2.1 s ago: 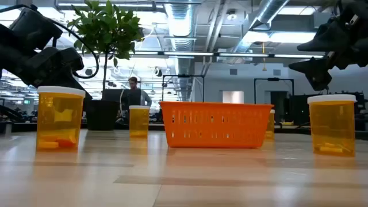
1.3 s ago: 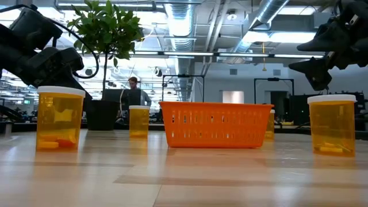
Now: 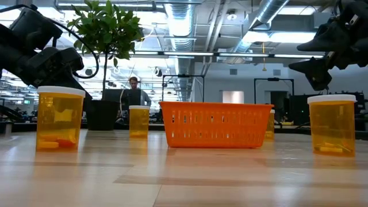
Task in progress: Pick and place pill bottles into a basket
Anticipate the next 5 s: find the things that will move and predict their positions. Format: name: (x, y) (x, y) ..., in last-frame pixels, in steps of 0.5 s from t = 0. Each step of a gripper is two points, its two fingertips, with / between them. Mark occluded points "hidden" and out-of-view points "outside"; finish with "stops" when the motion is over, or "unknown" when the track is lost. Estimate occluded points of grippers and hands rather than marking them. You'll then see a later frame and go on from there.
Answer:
robot's right gripper: (297, 50)/(289, 67) (297, 50)/(289, 67) (294, 49)/(287, 65) (291, 35)/(284, 53) outside/(285, 8) outside/(288, 11) (299, 34)/(286, 43) (271, 76)/(262, 77) (263, 95)/(253, 94) (259, 95)/(251, 94) (261, 97)/(250, 95)

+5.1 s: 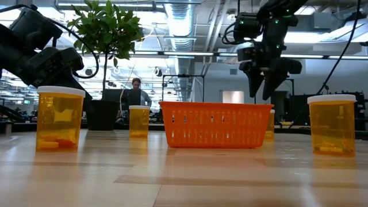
robot's right gripper: (264, 100)/(252, 98) (260, 103)/(248, 100) (260, 103)/(251, 101) (263, 104)/(254, 102) (259, 114)/(250, 111) (260, 117)/(250, 114) (257, 118)/(248, 116) (259, 118)/(250, 116) (257, 118)/(249, 116) (259, 118)/(251, 116) (261, 118)/(254, 116)

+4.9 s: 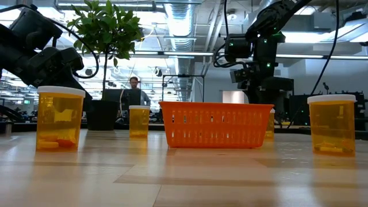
amber pill bottle with white cap: hidden (247, 114) (240, 95) (235, 81) (237, 75) (238, 71) (239, 67) (239, 69) (238, 77) (238, 83) (238, 92)
robot's right gripper: (261, 118)/(254, 116) (250, 108)/(244, 106) (243, 88)/(236, 87) (239, 74)/(229, 72) (245, 69)/(231, 68) (246, 62)/(231, 61) (249, 56)/(233, 56) (249, 58)/(233, 58) (245, 65)/(228, 64) (247, 76)/(228, 75) (246, 86)/(228, 84)

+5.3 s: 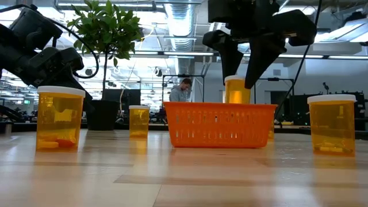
orange plastic basket: (220, 125) (220, 125) (220, 125) (220, 125) (220, 125) (220, 125) (232, 125) (245, 125) stops
amber pill bottle with white cap: (237, 98) (237, 98) (236, 98) (237, 107) (238, 112) (239, 112) (238, 117) (237, 122) stops
robot's right gripper: (246, 88)/(227, 86) (245, 88)/(226, 86) (244, 88)/(225, 86) (248, 100)/(229, 97) (246, 101)/(227, 98) (248, 100)/(229, 98) (246, 111)/(226, 107) (247, 111)/(226, 107) (249, 111)/(226, 107) (247, 96)/(225, 94) (259, 34)/(240, 41)

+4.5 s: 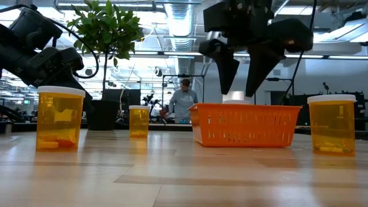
robot's right gripper: (247, 96)/(225, 94) (259, 34)/(240, 41) (277, 36)/(265, 42) (276, 78)/(264, 78) (263, 90)/(251, 89) (263, 90)/(253, 91) (266, 92)/(255, 93) (268, 93)/(253, 94) (267, 103)/(252, 103) (271, 113)/(255, 112) (273, 119)/(256, 118)

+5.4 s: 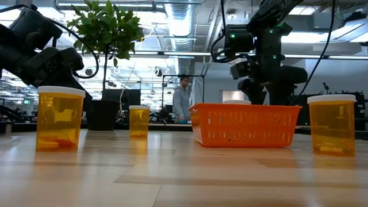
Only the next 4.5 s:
robot's right gripper: (272, 119)/(256, 118) (271, 119)/(257, 118) (271, 119)/(257, 118) (270, 119)/(257, 118) (271, 119)/(257, 118) (271, 119)/(258, 118) (269, 119)/(259, 118) (269, 119)/(259, 118) (268, 113)/(258, 113) (268, 104)/(258, 104)

